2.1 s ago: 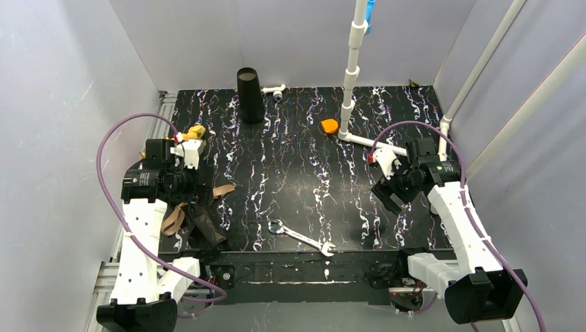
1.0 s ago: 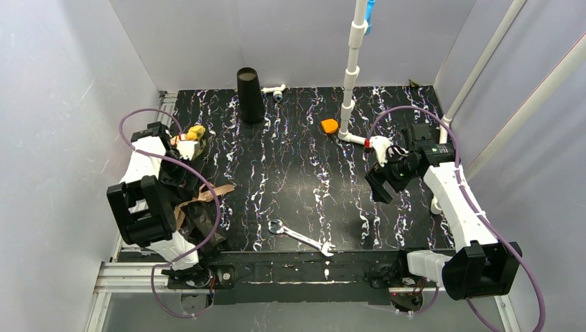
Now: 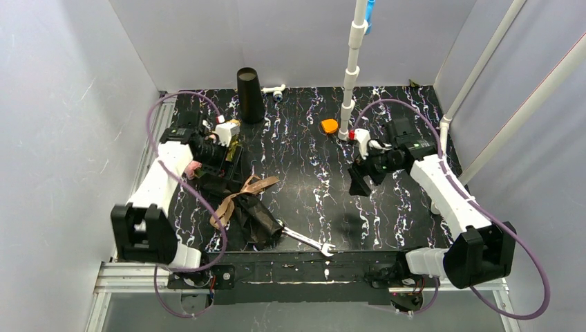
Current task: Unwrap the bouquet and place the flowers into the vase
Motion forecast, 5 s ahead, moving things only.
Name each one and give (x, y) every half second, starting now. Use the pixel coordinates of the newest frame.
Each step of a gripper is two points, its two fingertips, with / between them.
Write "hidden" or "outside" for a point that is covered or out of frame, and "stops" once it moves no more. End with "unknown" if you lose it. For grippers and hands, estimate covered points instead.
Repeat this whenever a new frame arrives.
flower bouquet in black wrapping: (231, 181) (231, 181) (231, 181) (231, 181) (231, 181) (235, 179) (245, 173) (255, 168) stops
tan ribbon: (239, 196) (239, 196) (238, 196) (237, 196) (237, 196) (242, 195) (257, 189) (272, 182) (271, 184) (273, 178) (282, 158)
robot's left gripper: (227, 172)/(243, 180) (215, 181)/(229, 190) (216, 178)/(230, 188) (214, 179)/(229, 189) (216, 172)/(227, 182) (221, 170)/(233, 182) (220, 180)/(228, 186) (222, 182)/(229, 189) (254, 147)/(257, 169) (260, 167)/(258, 180) (258, 174)/(256, 183)
robot's right gripper: (348, 193)/(360, 175) (310, 197)/(314, 178) (274, 191)/(272, 173) (265, 191)/(264, 183) (268, 189)/(268, 189) (268, 187)/(268, 187) (270, 170)/(270, 170) (279, 160)/(279, 160) (279, 163)/(279, 163) (281, 163)/(281, 163) (303, 116)/(303, 116)

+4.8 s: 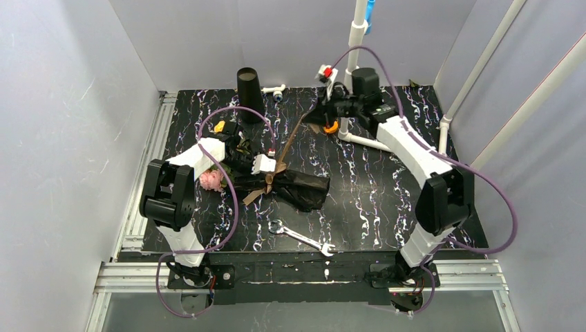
tan ribbon: (277, 167) (287, 149) (286, 162) (279, 172) (281, 172) (281, 173) (281, 173) (280, 169) (270, 161) (271, 170) (269, 201)
robot's left gripper: (258, 173)/(256, 183) (258, 175)/(255, 184) (258, 156)/(256, 175) (250, 167)/(254, 185) (250, 194)/(254, 210) (267, 185)/(270, 198) (271, 188)/(271, 188) (272, 174)/(272, 174) (260, 146)/(260, 146) (238, 124)/(238, 124) (229, 205)/(229, 208)
robot's right gripper: (301, 120)/(301, 120) (320, 81)/(320, 81) (316, 105)/(327, 91) (305, 160)/(313, 142) (293, 180)/(301, 164) (291, 186)/(300, 172) (295, 192)/(301, 181) (295, 190)/(301, 183) (297, 190)/(302, 183) stops

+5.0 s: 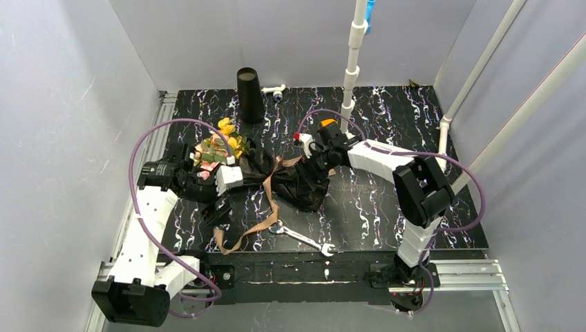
tan ribbon: (269, 201) (269, 203) (269, 203) (269, 203) (270, 203) (268, 204) (263, 203) (259, 199) (255, 197) stops
robot's left gripper: (231, 194)/(235, 218) (241, 179)/(252, 198) (248, 187)/(260, 199) (252, 189)/(265, 196) (266, 188)/(276, 193) (274, 188)/(274, 188) (268, 182)/(268, 182) (264, 199)/(264, 199) (265, 191)/(265, 191) (268, 170)/(268, 170) (272, 165)/(272, 165)
robot's right gripper: (298, 193)/(308, 180) (295, 178)/(304, 165) (289, 184)/(298, 171) (287, 191)/(296, 178) (290, 188)/(293, 183) (290, 189)/(291, 189) stops

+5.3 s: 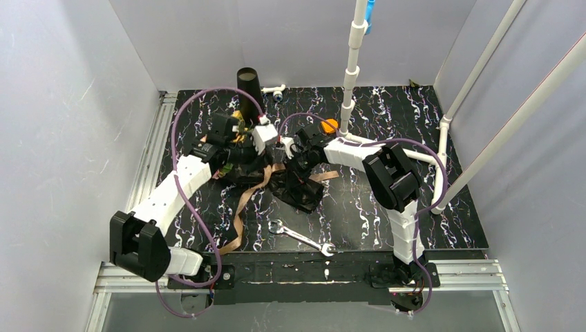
tan ribbon: (255, 192) (255, 195) (255, 198) (256, 198) (269, 196) stops
robot's left gripper: (271, 166)/(271, 166) (263, 186)/(266, 201) (275, 184)/(279, 200) (279, 188)/(279, 188) (268, 198)/(268, 198) (268, 175)/(268, 175) (255, 200)/(255, 205) (278, 176)/(278, 180) (284, 173)/(283, 176) (281, 171)/(280, 175) (279, 173)/(279, 174)

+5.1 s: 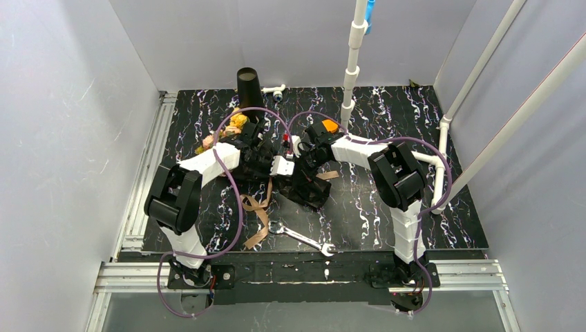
robot's left gripper: (279, 172)/(279, 174) (273, 179)/(273, 179) (270, 183)/(269, 185) (275, 171)/(275, 174) (274, 175)/(274, 177) (272, 181)/(272, 183) (274, 187)/(274, 189) (278, 178)/(277, 181) (281, 175)/(280, 178) (279, 176)/(279, 176) (275, 181)/(275, 181)

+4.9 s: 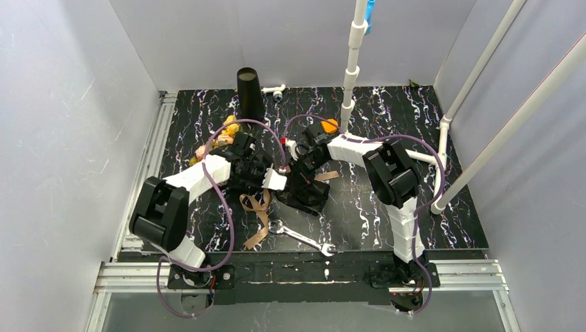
robot's left gripper: (274, 182)/(274, 182) (266, 187)/(266, 187) (277, 180)/(277, 185) (278, 175)/(278, 181) (278, 173)/(278, 179) (283, 170)/(283, 176) stops

